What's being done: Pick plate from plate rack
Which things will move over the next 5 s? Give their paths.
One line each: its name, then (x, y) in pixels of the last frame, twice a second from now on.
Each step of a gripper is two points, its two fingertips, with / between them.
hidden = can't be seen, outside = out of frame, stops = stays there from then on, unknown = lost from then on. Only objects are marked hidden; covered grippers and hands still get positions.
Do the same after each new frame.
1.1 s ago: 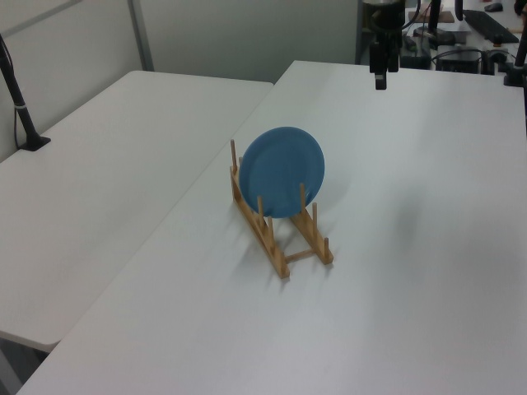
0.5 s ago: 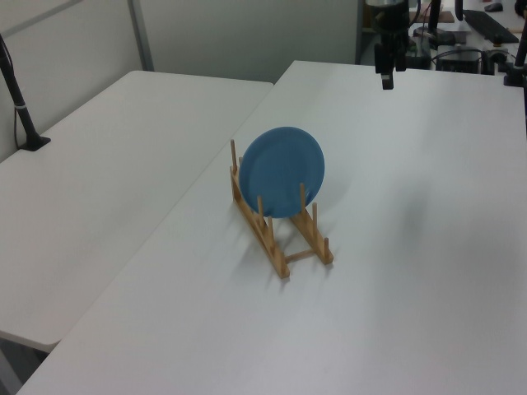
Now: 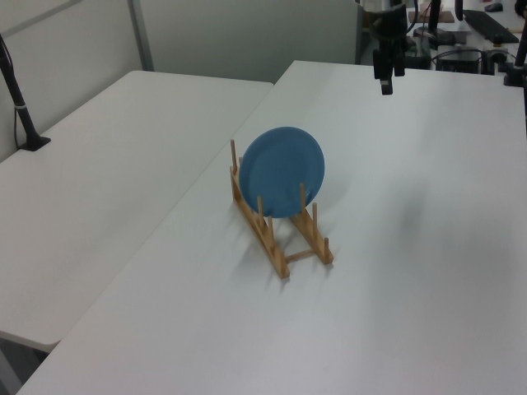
blue plate: (282, 172) (282, 172) (282, 172) (282, 172) (280, 172) (278, 168) (272, 138) (285, 102) (323, 81) (377, 127) (383, 161)
gripper: (399, 78)/(388, 95) (377, 54)/(370, 72) (332, 48)/(330, 72) (307, 90)/(309, 115) (290, 123)/(290, 142) (287, 127)/(287, 129) (285, 105)/(285, 107) (292, 60)/(291, 62) (344, 58)/(343, 59) (392, 103)/(391, 104) (391, 143)/(391, 144)

